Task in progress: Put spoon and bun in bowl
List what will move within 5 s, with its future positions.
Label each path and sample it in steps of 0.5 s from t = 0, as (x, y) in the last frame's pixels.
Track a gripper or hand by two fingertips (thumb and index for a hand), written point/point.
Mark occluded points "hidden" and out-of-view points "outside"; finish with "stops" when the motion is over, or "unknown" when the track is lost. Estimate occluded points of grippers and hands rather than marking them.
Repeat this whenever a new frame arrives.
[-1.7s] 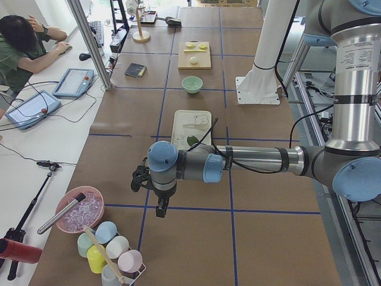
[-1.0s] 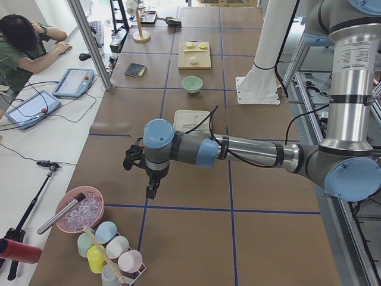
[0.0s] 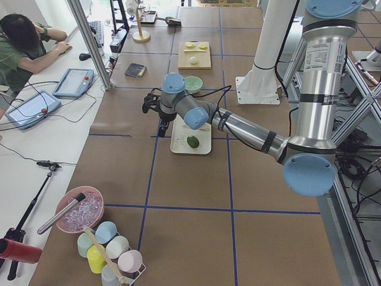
white spoon: (196, 126) (196, 126) (196, 126) (196, 126) (196, 126) (196, 126) (196, 126) (195, 122) (193, 111) (191, 100) (186, 92)
robot's left gripper: (161, 136)/(167, 121) (173, 127)/(176, 113) (183, 128)/(185, 116) (187, 130)/(188, 120) (187, 129)/(187, 122) (187, 128)/(188, 123) (189, 128)/(189, 123) (190, 126)/(190, 124) (190, 118)/(191, 116) (183, 98)/(183, 96) (178, 89)/(178, 87)
robot's right gripper: (184, 7)/(184, 3) (182, 11)/(182, 8) (182, 14)/(183, 11) (182, 15)/(183, 12) (182, 16)/(182, 13) (182, 18)/(182, 15) (182, 18)/(182, 15) (182, 19)/(182, 16) (181, 24)/(182, 21) (179, 39)/(180, 35) (184, 53)/(185, 48)

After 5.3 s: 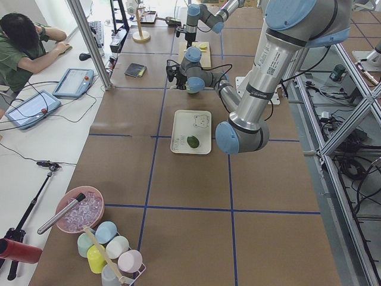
human hand on the left: outside outside outside (40, 37)/(45, 36) (46, 40)/(53, 39) (49, 41)/(56, 40) (51, 41)/(57, 40) (52, 42)/(58, 39) (41, 38)/(43, 35) (30, 32)/(28, 29) (28, 25)/(26, 21)
robot's left gripper: (178, 88)/(177, 86) (178, 88)/(177, 85) (178, 88)/(177, 85) (179, 87)/(178, 85) (182, 83)/(181, 81) (184, 84)/(182, 75) (182, 86)/(180, 73) (164, 98)/(165, 87) (144, 115)/(150, 103) (129, 137)/(139, 125) (120, 176)/(134, 162)
robot's right gripper: (188, 58)/(189, 53) (193, 62)/(193, 56) (196, 61)/(196, 59) (196, 58)/(197, 57) (194, 56)/(194, 56) (191, 55)/(191, 54) (187, 54)/(187, 54) (187, 65)/(187, 65) (192, 76)/(192, 75) (193, 78)/(192, 73) (193, 75)/(192, 70)

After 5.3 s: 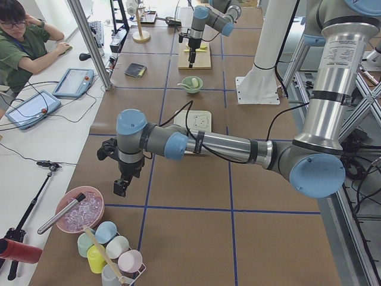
robot's left gripper: (125, 198)/(138, 180) (146, 205)/(154, 185) (156, 202)/(161, 182) (158, 205)/(163, 184) (159, 207)/(164, 186) stops
robot's right gripper: (190, 66)/(190, 60) (183, 47)/(182, 41) (179, 30)/(177, 24) (180, 12)/(177, 7) (183, 3)/outside (187, 3)/outside stops

